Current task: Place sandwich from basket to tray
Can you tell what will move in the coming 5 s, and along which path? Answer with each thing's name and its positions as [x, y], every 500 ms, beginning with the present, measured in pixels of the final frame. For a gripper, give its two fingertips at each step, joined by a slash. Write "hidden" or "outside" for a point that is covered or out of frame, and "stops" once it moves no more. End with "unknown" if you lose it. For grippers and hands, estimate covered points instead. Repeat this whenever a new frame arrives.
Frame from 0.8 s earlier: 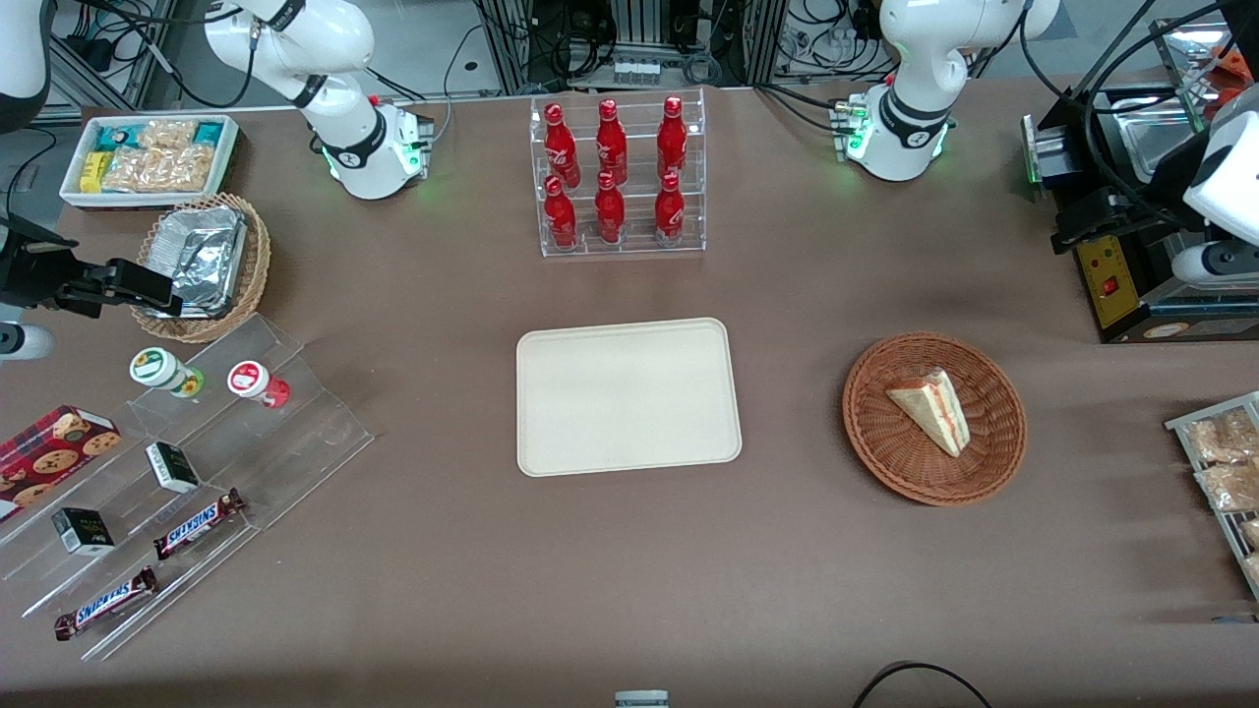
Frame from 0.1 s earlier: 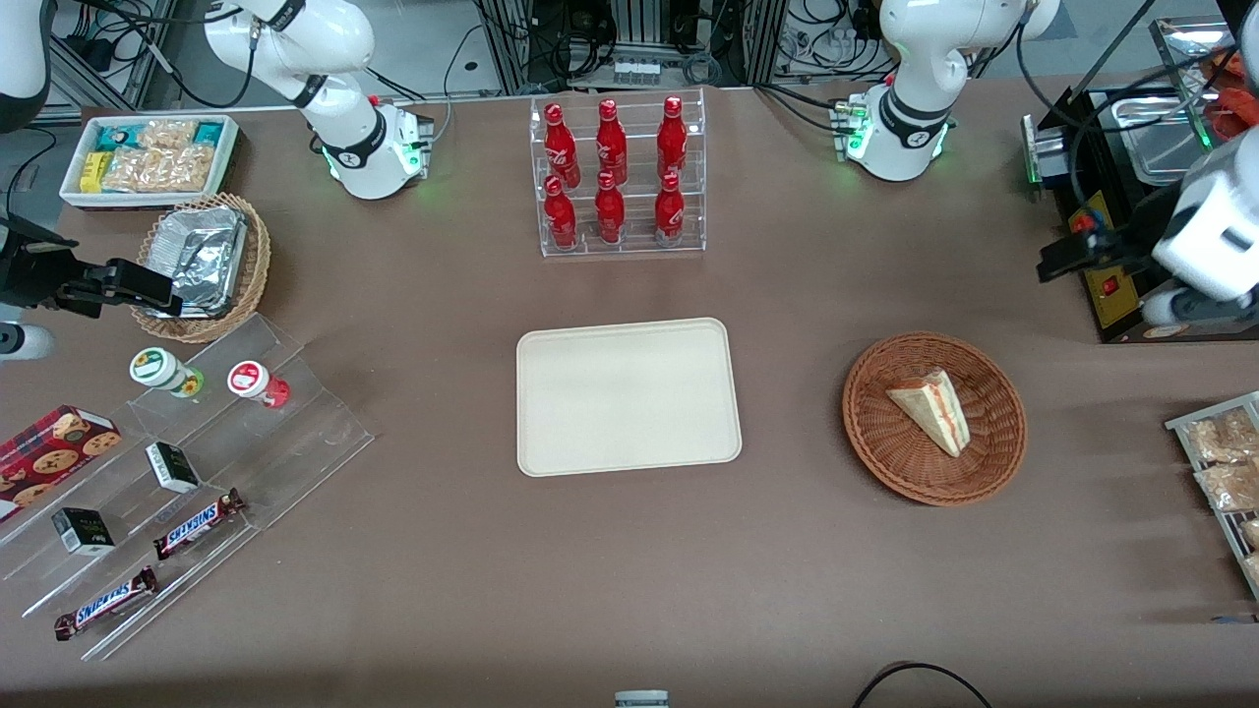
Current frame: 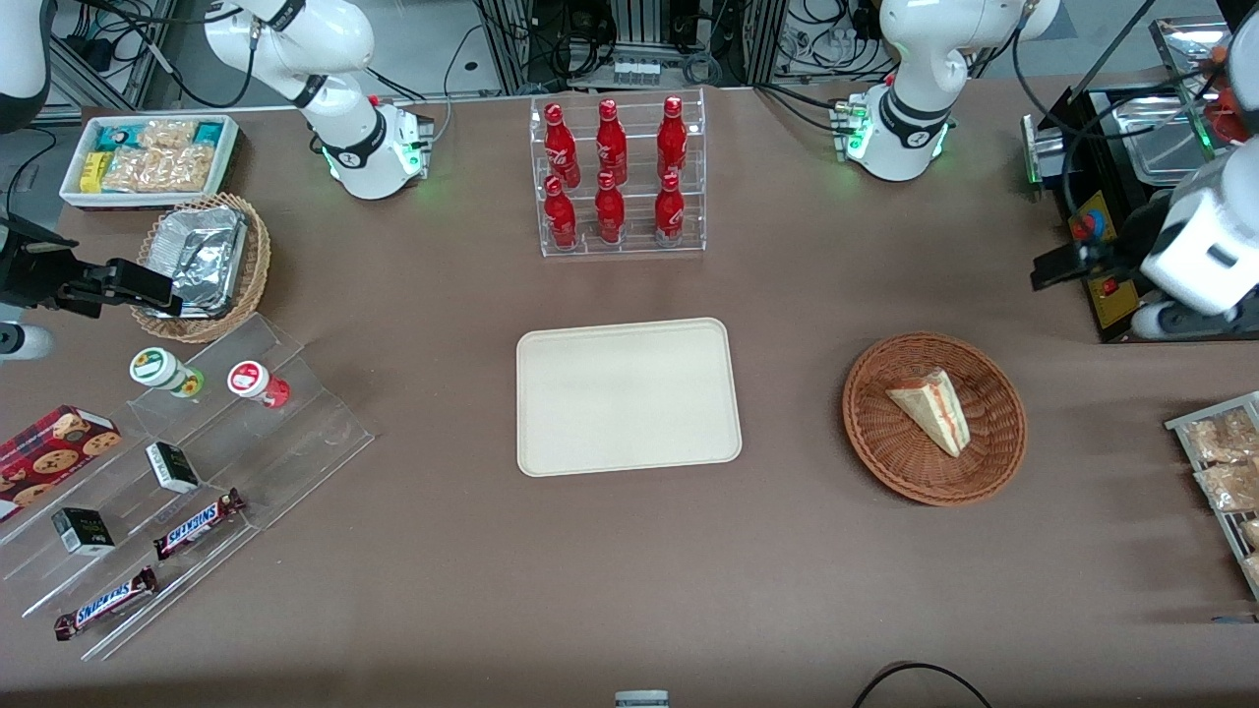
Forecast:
wrapped triangular sandwich: [932, 409] [932, 409] [932, 409] [932, 409] [932, 409] [932, 409] [916, 405] [898, 400] [802, 388] [702, 379] [665, 384]
gripper: [1037, 283]/[1113, 275] [987, 350]/[1052, 342] [961, 370]/[1019, 352] [949, 395]/[991, 362] [929, 409]/[966, 373] [914, 412]/[948, 378] [922, 398]/[935, 386] [902, 379]/[911, 374] [802, 355]/[812, 354] [699, 339]/[709, 339] [649, 347]/[658, 347]

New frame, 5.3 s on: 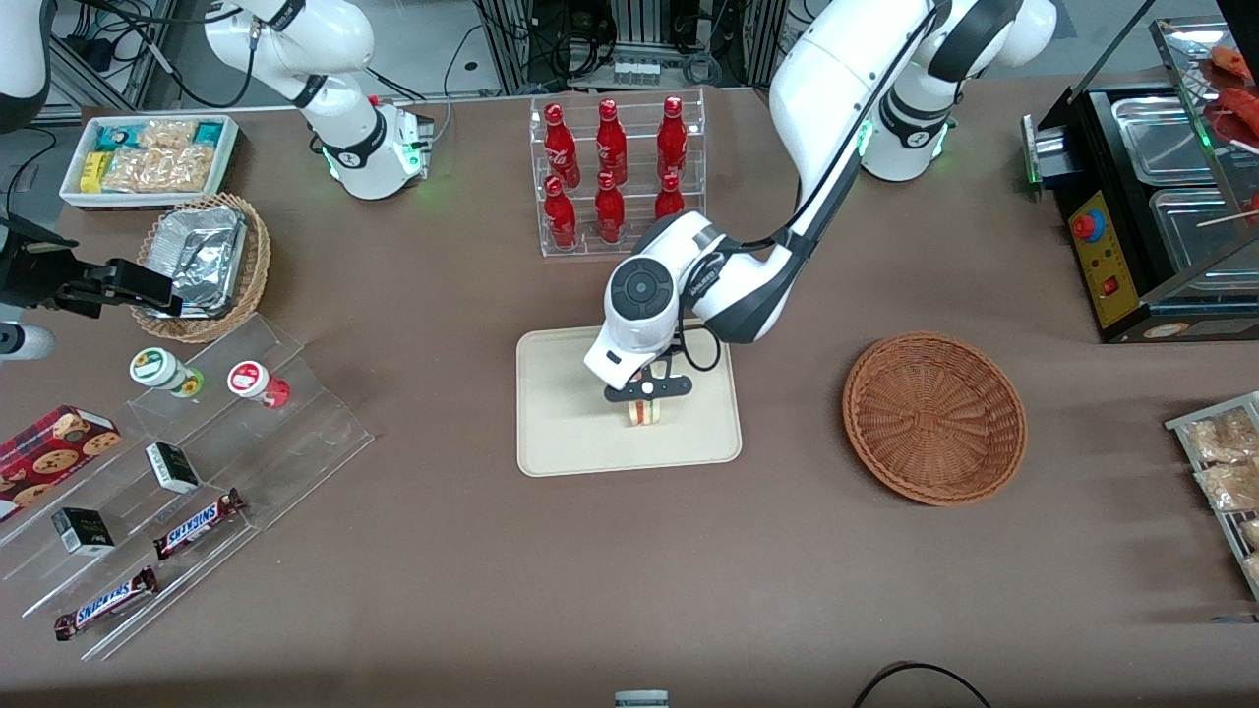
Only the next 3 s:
gripper: [638, 361]/[647, 360] [636, 369]/[644, 367] [624, 374]/[652, 370] [608, 371]/[664, 362] [659, 368]/[722, 360] [828, 357]/[898, 351] [959, 332]/[1032, 331]

